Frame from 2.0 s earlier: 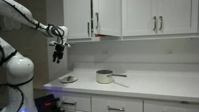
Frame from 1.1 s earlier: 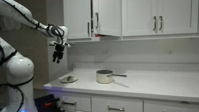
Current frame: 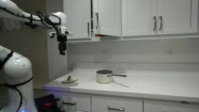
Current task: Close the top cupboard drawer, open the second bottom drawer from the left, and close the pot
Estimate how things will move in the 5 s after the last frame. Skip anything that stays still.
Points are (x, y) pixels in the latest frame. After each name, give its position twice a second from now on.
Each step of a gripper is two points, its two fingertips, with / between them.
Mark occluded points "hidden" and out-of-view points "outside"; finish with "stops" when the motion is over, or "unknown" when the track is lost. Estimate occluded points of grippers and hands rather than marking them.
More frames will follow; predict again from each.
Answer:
gripper: (64, 55)/(61, 54) (66, 48)/(64, 49) (72, 41)/(71, 42) (78, 32)/(77, 35) (83, 25)/(82, 30) (90, 22)/(89, 27) (100, 18)/(96, 24) (104, 15)/(97, 20) (98, 17)/(89, 19) (99, 20)/(90, 21) (100, 20)/(91, 22)

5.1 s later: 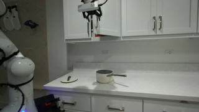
gripper: (100, 20)/(90, 22) (100, 19)/(91, 21) (101, 23)/(93, 25) (97, 25)/(93, 26) (97, 25)/(92, 27) (98, 26)/(92, 28) (99, 27)/(92, 29) (98, 27)/(91, 29) (98, 29)/(92, 30) (98, 29)/(92, 32) (96, 35)/(89, 37)

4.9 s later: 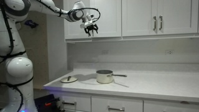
gripper: (97, 33)/(91, 35) (94, 36)/(86, 37) (93, 36)/(86, 38) (93, 38)/(86, 40) (93, 41)/(86, 43) (92, 45)/(86, 46) (91, 49)/(86, 50) (88, 51)/(84, 52) (91, 51)/(86, 52) (99, 55)/(93, 55) (100, 59)/(95, 57)

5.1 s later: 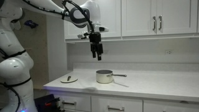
gripper: (100, 60)/(95, 58) (101, 69)/(96, 64) (105, 78)/(101, 73) (106, 84)/(102, 77) (111, 88)/(107, 81) (113, 93)/(109, 86) (115, 101)/(111, 93) (114, 101)/(109, 93) (114, 105)/(110, 96) (116, 111)/(112, 101) outside/(112, 101)

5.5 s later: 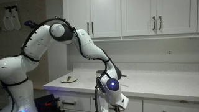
gripper: outside/(113, 102) outside/(115, 103) outside/(115, 107) outside/(116, 107) outside/(117, 107) outside/(117, 108) outside/(118, 110) outside/(119, 110) outside/(119, 110) outside/(119, 111) outside

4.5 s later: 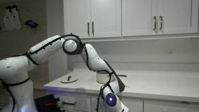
gripper: outside/(119, 111) outside outside outside outside outside outside outside outside outside outside

